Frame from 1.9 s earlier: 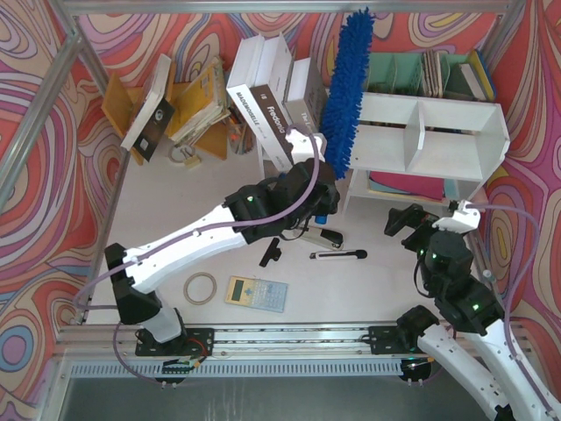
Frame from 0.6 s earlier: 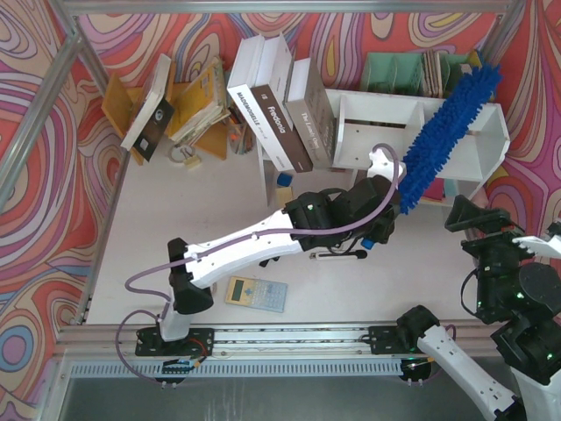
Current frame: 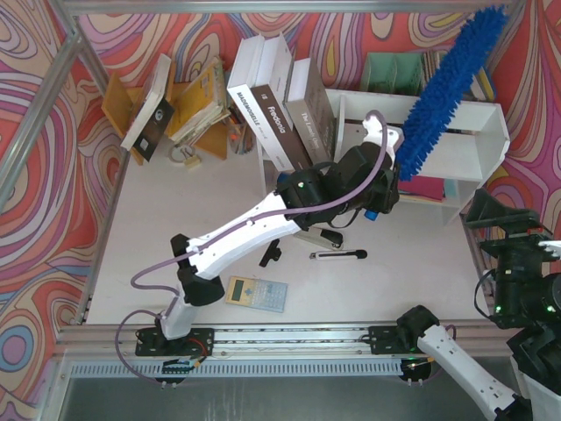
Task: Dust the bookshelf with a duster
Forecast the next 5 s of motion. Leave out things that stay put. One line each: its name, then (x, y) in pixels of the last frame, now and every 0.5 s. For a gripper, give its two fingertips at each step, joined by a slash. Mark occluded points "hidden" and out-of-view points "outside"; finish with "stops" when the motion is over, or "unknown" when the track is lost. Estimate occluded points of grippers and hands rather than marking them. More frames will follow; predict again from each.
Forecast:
blue fluffy duster: (434, 112) (455, 151) (427, 161) (400, 172) (374, 182) (357, 190) (351, 190) (353, 185) (353, 185) (355, 184) (353, 192)
robot's left gripper: (389, 193)/(399, 197) (404, 221)/(413, 225) (405, 243)/(413, 248) (373, 269)/(380, 276) (308, 253)/(316, 259) (298, 262)/(306, 267) (303, 263)/(311, 268) (304, 255)/(312, 261) (307, 259)/(315, 264) (307, 251)/(315, 256) (304, 265)/(312, 270)
robot's right gripper: (482, 190)/(509, 211) (494, 189)/(519, 211) (497, 188)/(523, 211) (495, 187)/(520, 211) (485, 186)/(510, 209) (472, 184)/(498, 207) (468, 186)/(493, 209) (468, 188)/(493, 211) stops

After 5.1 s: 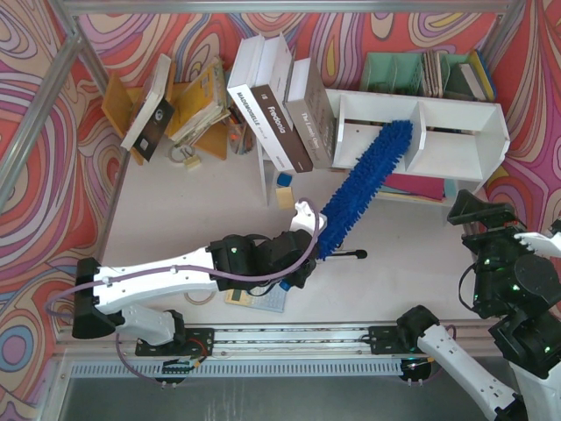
blue fluffy duster: (352, 195) (343, 191) (338, 189) (336, 187) (331, 184) (335, 175) (342, 181) (328, 191) (339, 195) (354, 196) (347, 208)
robot's left gripper: (303, 266)/(311, 271) (291, 260)/(300, 263) (300, 263)/(309, 267) (293, 251)/(303, 254) (291, 249)/(301, 253) (290, 244)/(299, 247) (310, 257)/(319, 261) (284, 262)/(293, 265) (288, 268)/(297, 272) (311, 265)/(320, 270) (298, 275)/(307, 281)

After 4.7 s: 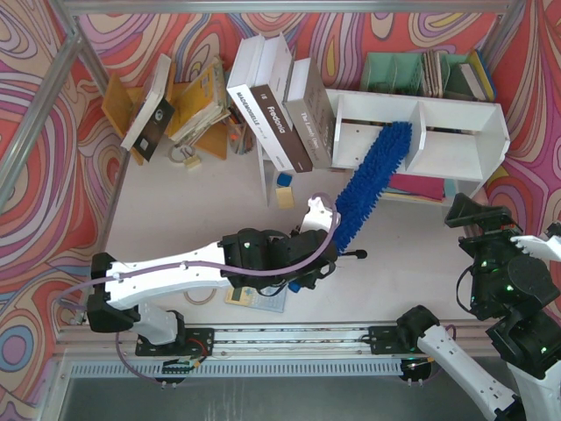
blue fluffy duster: (356, 195) (339, 219) (338, 214) (347, 190) (350, 187) (338, 190) (304, 202) (328, 193) (398, 169) (415, 190) (421, 199)
robot's left gripper: (311, 267)/(319, 273) (284, 281)/(292, 287) (286, 278)/(294, 283) (300, 253)/(309, 258) (301, 245)/(309, 250) (308, 252)/(317, 257) (257, 274)/(264, 280) (259, 264)/(267, 270) (325, 242)/(333, 249) (355, 256)/(363, 263) (358, 260)/(366, 266)
robot's right gripper: (461, 195)/(485, 218) (460, 195)/(484, 218) (459, 195)/(483, 218) (458, 196)/(482, 219) (456, 198)/(480, 221) (456, 198)/(480, 221) (454, 198)/(479, 221) (451, 194)/(476, 217) (467, 176)/(492, 200) (473, 166)/(499, 190) (460, 161)/(495, 181)

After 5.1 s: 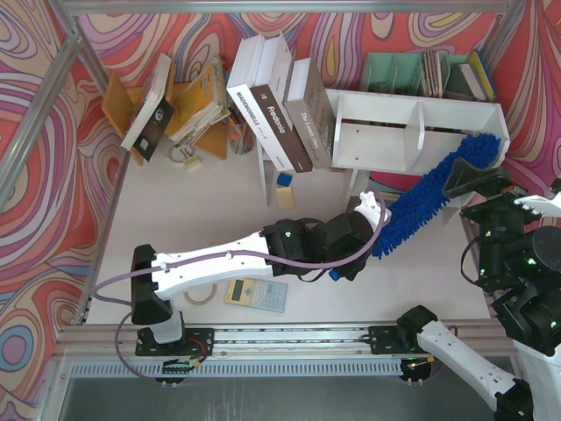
blue fluffy duster: (422, 200) (422, 195) (429, 181) (419, 200) (420, 208) (415, 202) (410, 196) (407, 187) (414, 171) (415, 176) (419, 195)
robot's left gripper: (357, 260)/(364, 266) (359, 252)/(367, 258) (368, 242)/(376, 248) (361, 261)/(369, 267) (356, 271)/(363, 278) (357, 262)/(365, 269) (363, 247)/(372, 252) (349, 251)/(358, 256) (359, 239)/(368, 245) (361, 246)/(370, 252) (361, 259)/(370, 265)
robot's right gripper: (460, 159)/(496, 178) (456, 157)/(492, 176) (463, 162)/(497, 181) (462, 162)/(495, 182) (460, 165)/(492, 186) (459, 165)/(490, 186) (464, 168)/(495, 190) (458, 171)/(489, 192) stops

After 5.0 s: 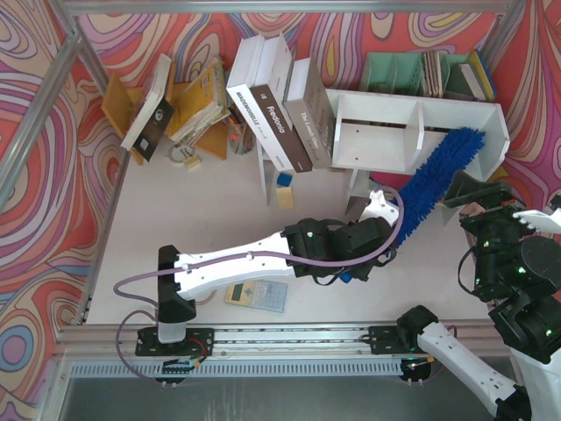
blue fluffy duster: (419, 195) (415, 199) (420, 200) (422, 195) (422, 198) (415, 214) (387, 233) (366, 237) (357, 227) (338, 218) (359, 215)
robot's left gripper: (361, 259)/(370, 265) (356, 253)/(364, 259) (361, 261)/(369, 267) (362, 253)/(370, 259) (361, 259)/(369, 266) (356, 266)/(364, 273) (318, 284)/(324, 292) (303, 284)/(310, 292) (304, 269)/(311, 275) (295, 269)/(302, 274) (316, 265)/(323, 271)
robot's right gripper: (460, 172)/(489, 193) (457, 170)/(486, 191) (452, 171)/(483, 192) (454, 173)/(485, 194) (457, 174)/(487, 195) (456, 174)/(486, 195) (454, 174)/(485, 195) (453, 174)/(483, 195) (447, 176)/(477, 197) stops

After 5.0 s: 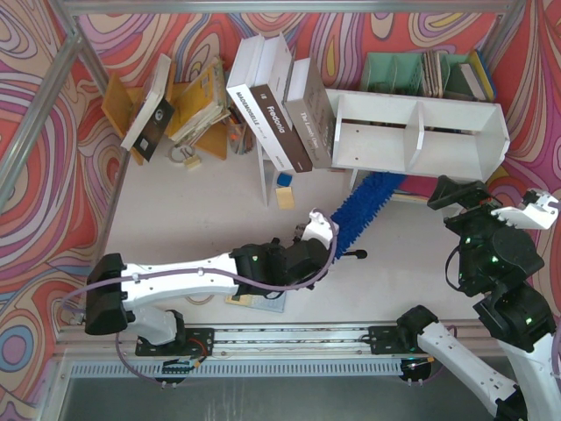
blue fluffy duster: (355, 214) (399, 225) (378, 221) (356, 213) (393, 218) (400, 222) (403, 222) (396, 210) (402, 215) (393, 207) (393, 208)
robot's left gripper: (313, 265)/(320, 270) (347, 267)/(353, 273) (327, 264)/(334, 270) (313, 259)/(321, 264) (348, 262)/(354, 269) (341, 270)/(348, 277) (342, 268)/(349, 274) (348, 252)/(355, 258) (348, 259)/(355, 265) (347, 248)/(354, 254) (347, 250)/(354, 256)
robot's right gripper: (444, 177)/(474, 198) (444, 177)/(474, 198) (444, 178)/(474, 199) (442, 180)/(472, 200) (440, 193)/(473, 209) (444, 195)/(478, 213) (461, 197)/(490, 220) stops

